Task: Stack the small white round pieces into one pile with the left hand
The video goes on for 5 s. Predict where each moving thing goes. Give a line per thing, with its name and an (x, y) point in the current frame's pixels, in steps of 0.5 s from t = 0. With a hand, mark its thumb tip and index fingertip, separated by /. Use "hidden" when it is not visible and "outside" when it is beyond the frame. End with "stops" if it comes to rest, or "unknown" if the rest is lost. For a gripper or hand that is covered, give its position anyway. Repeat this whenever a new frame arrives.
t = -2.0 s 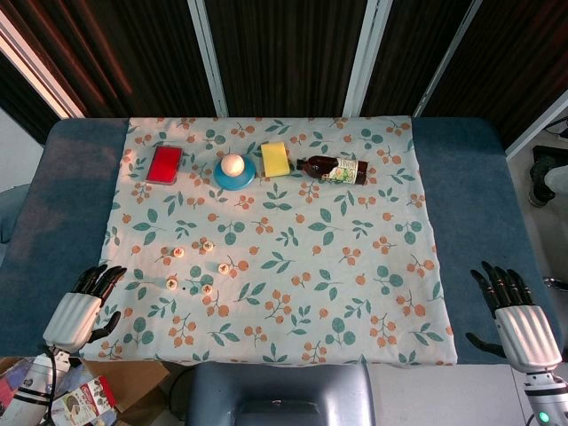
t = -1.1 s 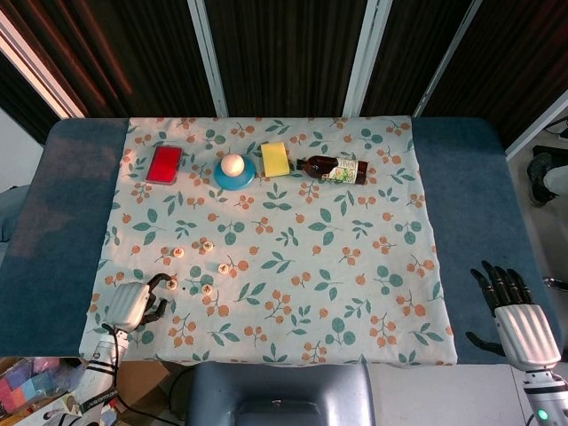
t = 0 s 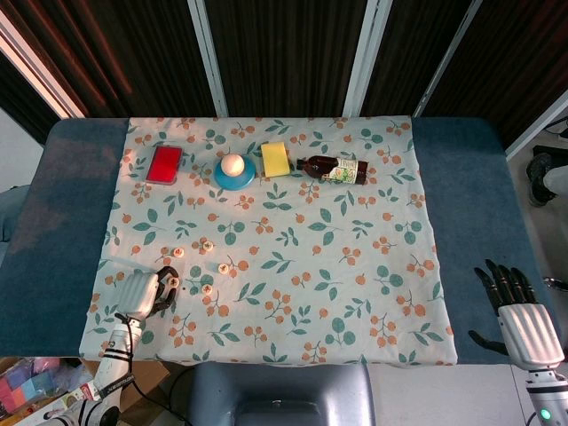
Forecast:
small white round piece: (174, 282) (202, 287) stops
small white round piece with red mark: (178, 253) (178, 253) (178, 253) (178, 253) (178, 253) (178, 253) (178, 252) (195, 259) (209, 281) (208, 286) (206, 286)
left robot hand: (174, 289)/(177, 276) (202, 295)/(207, 280) (204, 296)/(209, 283) (191, 276)/(195, 259) (183, 264)/(185, 246) (181, 260)/(182, 245) (181, 259)/(182, 246) (195, 266)/(199, 252) (209, 289)/(214, 275) (208, 294)/(214, 280) (205, 293)/(212, 280)

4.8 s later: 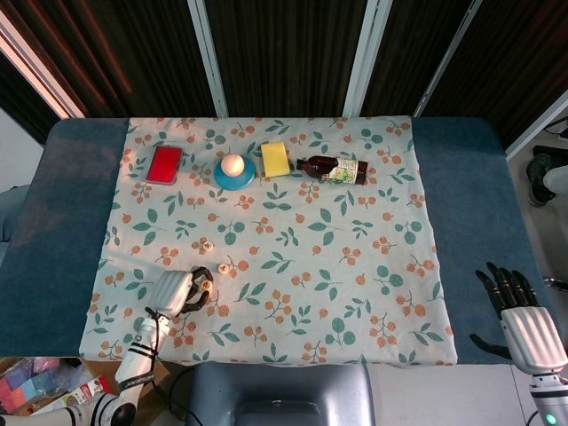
small white round piece: (208, 246) (208, 246) (208, 246) (208, 246) (208, 246) (208, 246) (207, 246) (216, 249) (216, 278) (210, 282) (208, 282)
left robot hand: (206, 293)/(212, 280) (204, 293)/(211, 280) (204, 293)/(211, 278) (205, 264)/(209, 246) (211, 253)/(213, 237) (210, 252)/(212, 240) (209, 252)/(210, 241) (217, 256)/(219, 243) (217, 285)/(221, 272) (211, 288)/(215, 276) (208, 289)/(213, 277)

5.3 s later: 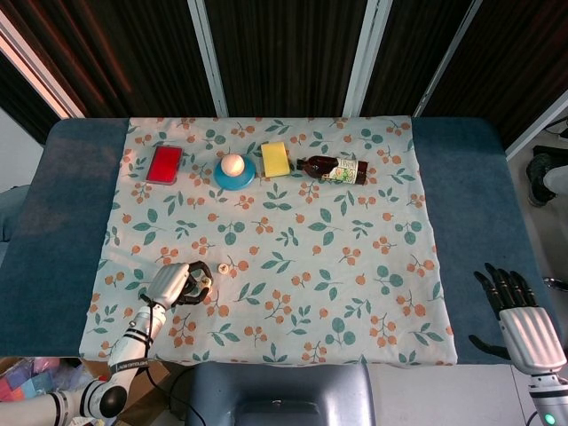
left robot hand: (207, 289)/(211, 278) (205, 290)/(209, 278) (208, 283)/(214, 264) (219, 269)/(224, 251) (225, 268)/(230, 252) (223, 271)/(228, 255) (223, 275)/(228, 259) (224, 276)/(229, 261) stops

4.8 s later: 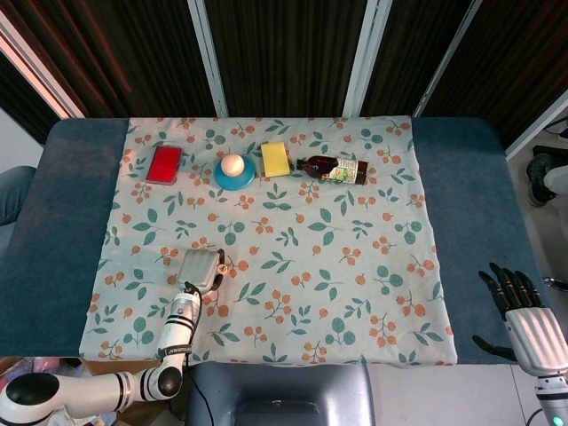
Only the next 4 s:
small white round piece: (222, 269) (225, 269) (221, 266) (207, 280) stops
left robot hand: (220, 275)/(223, 263) (225, 275)/(227, 263) (219, 272)/(222, 259) (203, 287)/(207, 273) (202, 288)/(206, 275) (202, 288)/(206, 275) (201, 288)/(205, 274) (203, 288)/(209, 266) (142, 313)/(146, 270)

